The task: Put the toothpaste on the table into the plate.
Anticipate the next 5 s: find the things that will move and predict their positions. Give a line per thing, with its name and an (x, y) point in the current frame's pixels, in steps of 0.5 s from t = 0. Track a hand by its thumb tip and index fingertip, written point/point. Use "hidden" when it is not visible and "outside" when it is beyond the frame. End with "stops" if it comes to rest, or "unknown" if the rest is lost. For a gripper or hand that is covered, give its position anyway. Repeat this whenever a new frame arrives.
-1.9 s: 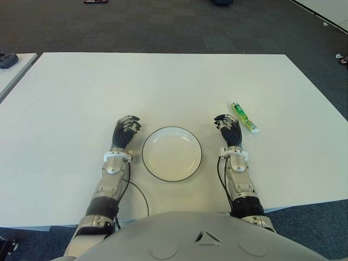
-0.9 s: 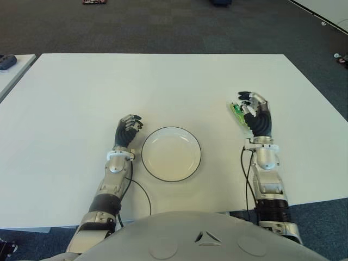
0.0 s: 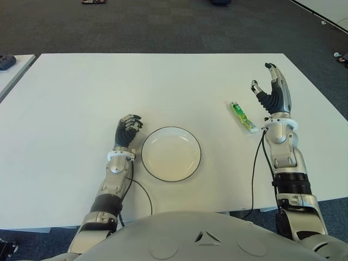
green toothpaste tube: (244, 117) (244, 117) (244, 117) (244, 117) (244, 117) (243, 117) (244, 119) (248, 121) (253, 122) stops
right robot hand: (254, 81)/(265, 64) (244, 82)/(255, 71) (239, 89)/(252, 78) (232, 98)/(244, 88) (228, 109)/(239, 98) (225, 117)/(236, 104) (226, 119)/(238, 107) (229, 119)/(241, 108) (231, 119)/(245, 109) (234, 111)/(252, 98) (235, 110)/(256, 94)

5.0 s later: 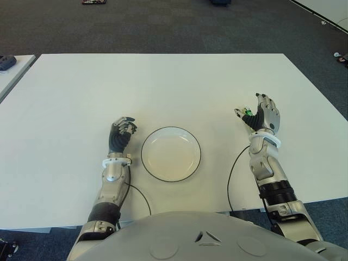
green toothpaste tube: (253, 123) (253, 123) (253, 123) (253, 123) (253, 123) (253, 123) (254, 123) (259, 123) (266, 122) stops
left robot hand: (134, 126)/(135, 120) (132, 127)/(133, 121) (131, 128)/(133, 122) (131, 129)/(132, 123) (130, 130)/(132, 124) (130, 130)/(131, 124) (129, 130)/(131, 124) (127, 129)/(128, 124) (124, 128)/(126, 123) stops
right robot hand: (235, 110)/(256, 94) (238, 108)/(262, 94) (238, 113)/(261, 106) (238, 117)/(260, 113) (238, 120)/(259, 115) (238, 122)/(258, 116) (239, 122)/(260, 115) (248, 122)/(264, 116) (257, 124)/(268, 116) stops

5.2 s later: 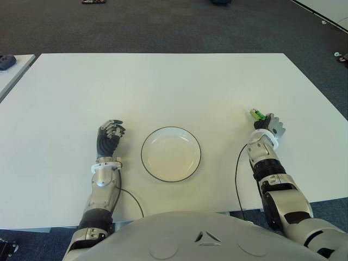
green toothpaste tube: (265, 121) (258, 109) (239, 102) (218, 100) (194, 111) (179, 120) (173, 133) (171, 140) (172, 146) (173, 148) (174, 149)
right robot hand: (256, 124)/(266, 116) (250, 111)/(260, 105) (232, 104)/(241, 96) (211, 106)/(217, 94) (192, 115)/(192, 104) (179, 124)/(177, 113) (173, 136)/(168, 126) (171, 142)/(166, 132) (173, 151)/(167, 139) (173, 154)/(166, 140) (172, 152)/(164, 135)

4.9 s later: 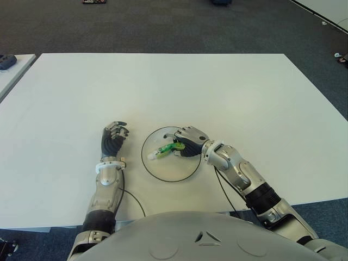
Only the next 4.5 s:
right robot hand: (174, 153)/(164, 136) (165, 147)/(163, 128) (166, 142)/(166, 124) (184, 132)/(181, 118) (201, 122)/(196, 112) (212, 116)/(207, 109) (215, 118)/(210, 111) (215, 122)/(210, 116) (214, 124)/(209, 120) (213, 125)/(208, 121)

